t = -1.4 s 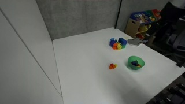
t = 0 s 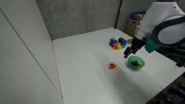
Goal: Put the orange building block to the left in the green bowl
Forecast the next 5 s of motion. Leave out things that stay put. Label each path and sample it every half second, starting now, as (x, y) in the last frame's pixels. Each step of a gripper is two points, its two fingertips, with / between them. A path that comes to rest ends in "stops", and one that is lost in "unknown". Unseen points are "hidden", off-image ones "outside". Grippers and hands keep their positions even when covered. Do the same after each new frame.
orange building block: (111, 68) (111, 68) (111, 68) (111, 68) (111, 68) (111, 68) (110, 68) (110, 65) (116, 58) (125, 56) (134, 58)
gripper: (133, 54)/(126, 58) (126, 60)/(118, 62) (122, 64)/(114, 67) (119, 67)/(111, 69) (116, 68)/(109, 70) (114, 68)/(106, 70) (111, 67)/(107, 69) (110, 65)/(108, 65) (115, 58)/(113, 58) (129, 54)/(126, 54) (137, 57)/(135, 57)

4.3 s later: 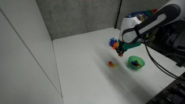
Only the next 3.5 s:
orange building block: (121, 55) (130, 57) (138, 59) (139, 61) (139, 63) stops
gripper: (122, 55)/(120, 55) (134, 55)/(132, 55) (139, 59)/(137, 60) (142, 60)/(136, 61) (143, 53)/(135, 55) (145, 45)/(137, 48) (158, 36)/(148, 38) (177, 24)/(166, 26)

